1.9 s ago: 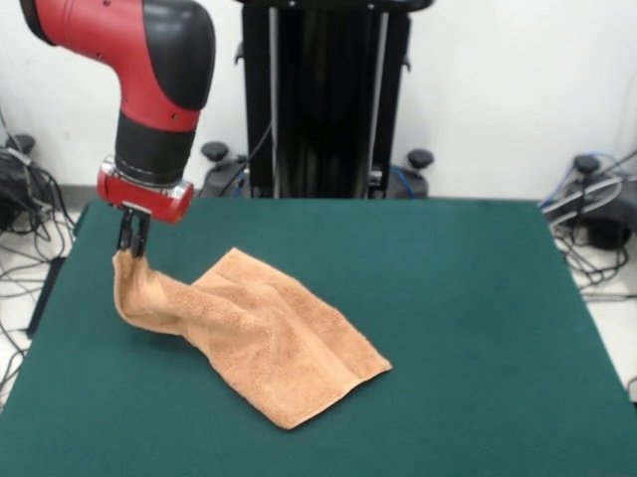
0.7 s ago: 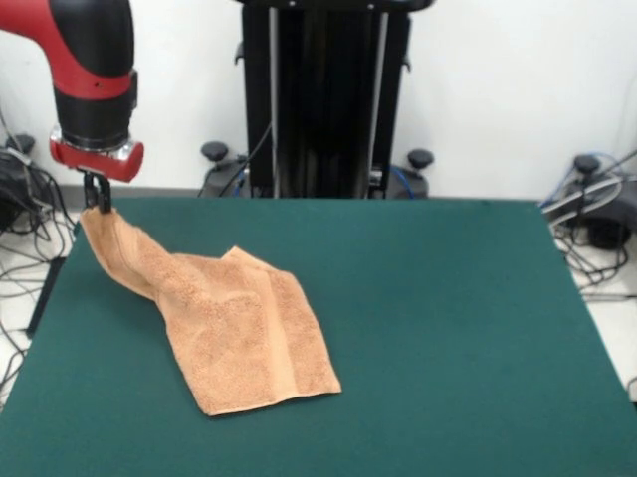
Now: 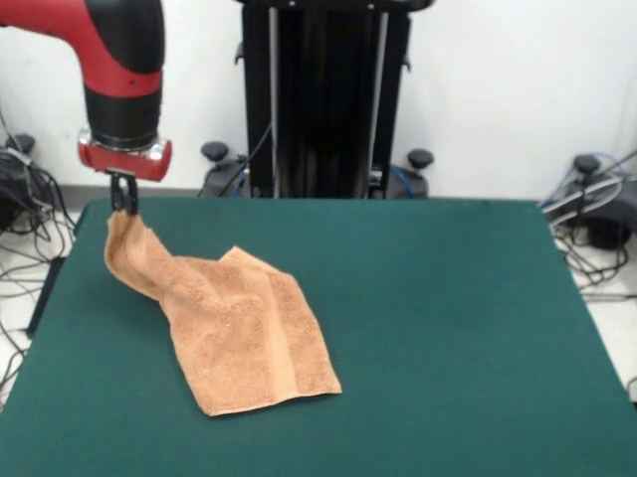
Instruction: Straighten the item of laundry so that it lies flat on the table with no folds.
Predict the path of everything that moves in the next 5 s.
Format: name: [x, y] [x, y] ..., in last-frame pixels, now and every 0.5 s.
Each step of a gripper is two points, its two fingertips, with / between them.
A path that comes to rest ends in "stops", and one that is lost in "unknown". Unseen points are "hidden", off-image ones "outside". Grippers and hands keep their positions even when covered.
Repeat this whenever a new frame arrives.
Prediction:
orange towel: [231, 319] [216, 318] stops
gripper: [125, 212]/[125, 212] [162, 207]/[162, 207] [151, 206]/[151, 206] [151, 210]/[151, 210] [160, 219]/[160, 219] [171, 218]/[171, 218] [158, 214]/[158, 214] [172, 222]/[172, 222] [226, 241]/[226, 241] [243, 264]/[243, 264] [255, 278]/[255, 278]

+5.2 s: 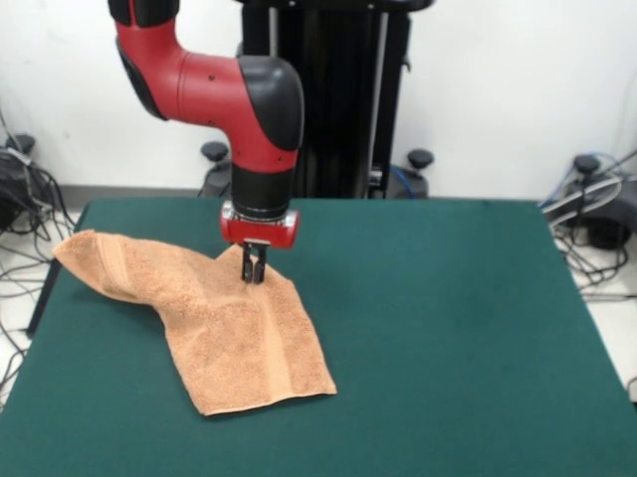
gripper: [255, 280]/[255, 280] [255, 280]/[255, 280] [255, 280]/[255, 280] [254, 280]/[254, 280] [254, 281]/[254, 281] [256, 281]/[247, 280] [256, 282]/[246, 281] [258, 275]/[247, 274] [249, 249]/[220, 243] [231, 243]/[203, 236] [241, 242]/[213, 236]

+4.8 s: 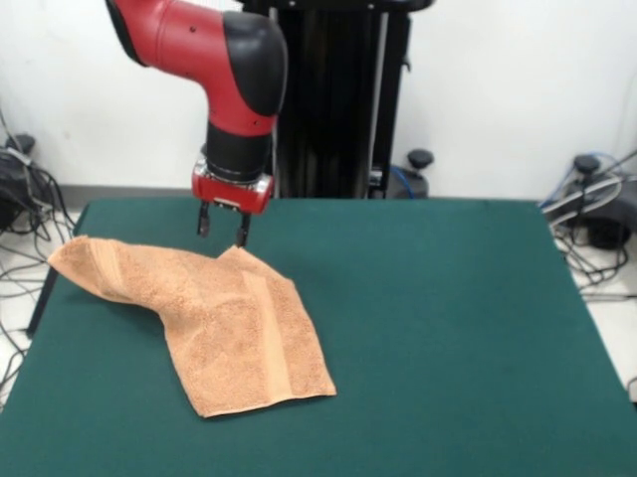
gripper: [237, 243]/[209, 236] [242, 242]/[215, 236] [244, 245]/[218, 239] [252, 254]/[226, 248] [253, 256]/[227, 250] [253, 256]/[227, 250] [253, 256]/[227, 250] [253, 256]/[227, 251] [253, 256]/[227, 251] [239, 256]/[239, 256] [239, 256]/[239, 256]

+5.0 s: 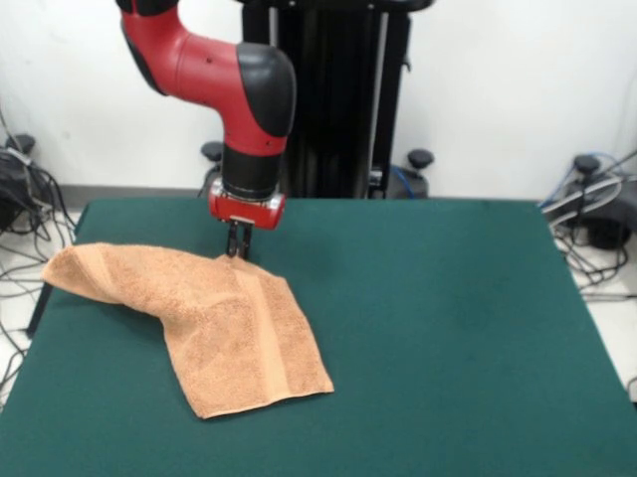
orange towel: [212, 318] [211, 323] [216, 324] [222, 320] [226, 315] [245, 311] [264, 309] [270, 309] [279, 310] [300, 310] [317, 308]
gripper: [239, 256]/[239, 256] [248, 260]/[248, 260] [280, 259]/[280, 259] [298, 243]/[298, 243] [298, 237]/[298, 237] [321, 231]/[321, 231] [362, 237]/[362, 237] [364, 237]/[364, 237] [373, 240]/[373, 240] [405, 241]/[405, 241] [425, 242]/[425, 242]

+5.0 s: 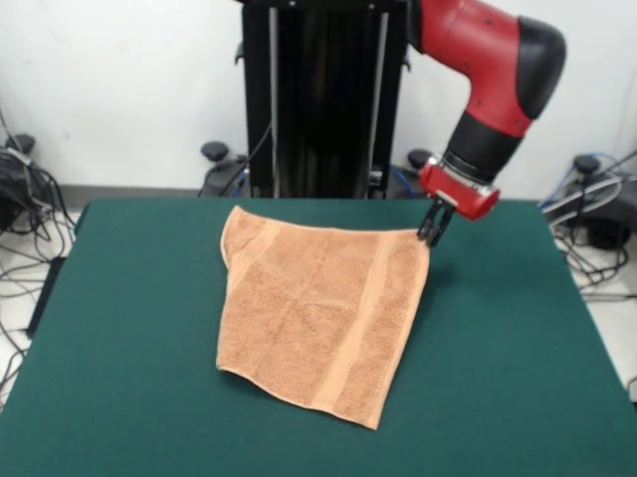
orange towel: [317, 308] [317, 309] [328, 307] [335, 308] stops
gripper: [425, 241]/[425, 241] [417, 241]/[417, 241] [430, 240]/[430, 240] [448, 234]/[448, 234] [480, 234]/[480, 234] [483, 231]/[483, 231] [361, 199]/[361, 199] [300, 166]/[291, 161] [305, 162]/[278, 150] [290, 169]/[263, 158] [234, 139]/[207, 128]

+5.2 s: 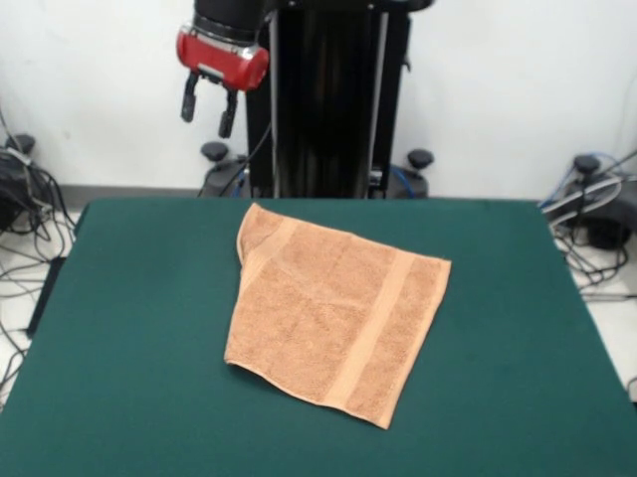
gripper: [223, 133]/[195, 122] [230, 135]/[202, 123] [226, 145]/[198, 135] [243, 175]/[215, 166] [281, 203]/[253, 196] [292, 215]/[264, 209] [281, 228]/[253, 221] [265, 245]/[237, 237] [257, 266]/[227, 257] [295, 305]/[265, 296] [314, 317]/[284, 308]

